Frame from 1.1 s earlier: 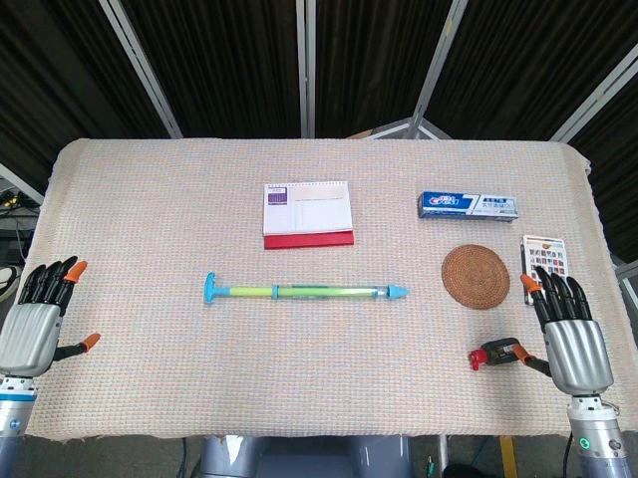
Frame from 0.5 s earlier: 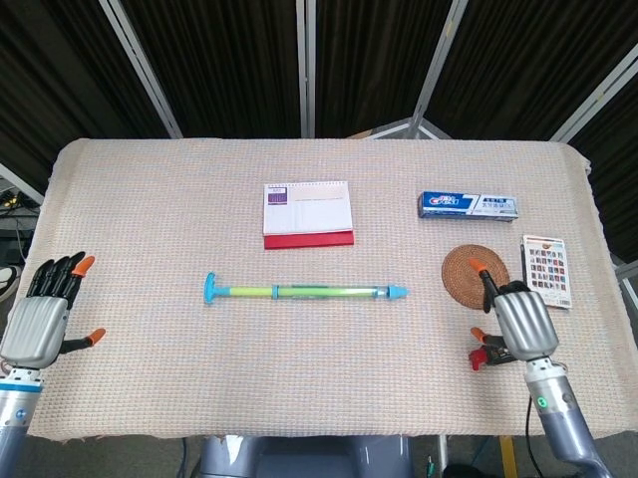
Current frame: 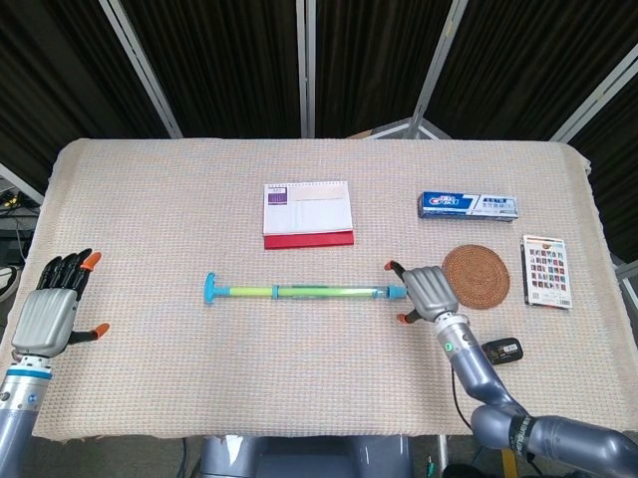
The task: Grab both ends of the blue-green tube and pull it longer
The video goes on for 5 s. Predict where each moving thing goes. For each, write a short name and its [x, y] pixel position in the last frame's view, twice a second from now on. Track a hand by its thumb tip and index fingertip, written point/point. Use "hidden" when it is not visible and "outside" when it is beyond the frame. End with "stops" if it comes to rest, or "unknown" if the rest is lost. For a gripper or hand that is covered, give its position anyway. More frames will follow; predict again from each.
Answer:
blue-green telescopic tube: [306, 292] [306, 292] [306, 292] [305, 291] [303, 290] [302, 292] [303, 292] [305, 292] [305, 286] [303, 282] [301, 278]
left robot hand: [108, 326]/[100, 254] [110, 326]/[103, 255] [113, 326]/[108, 256] [152, 314]/[153, 264] [205, 298]/[212, 276] [220, 298]/[225, 280] [220, 298]/[226, 283] [221, 298]/[226, 284] [204, 292]/[206, 279] [185, 288]/[186, 275] [170, 285]/[170, 273]
right robot hand: [399, 317]/[386, 268] [378, 307]/[371, 280] [374, 302]/[371, 283] [373, 301]/[371, 285] [371, 301]/[368, 285] [370, 303]/[367, 287] [372, 302]/[369, 287] [376, 301]/[373, 286] [393, 294]/[392, 278] [414, 289]/[412, 274] [426, 285]/[425, 270]

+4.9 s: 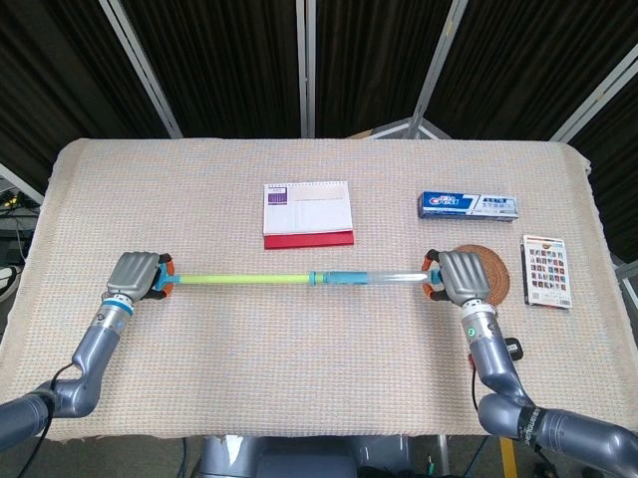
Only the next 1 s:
left robot hand: [171, 285]/[171, 273] [165, 284]/[165, 272] [155, 291]/[155, 227]
right robot hand: [425, 285]/[424, 270] [433, 284]/[432, 269] [440, 296]/[443, 230]

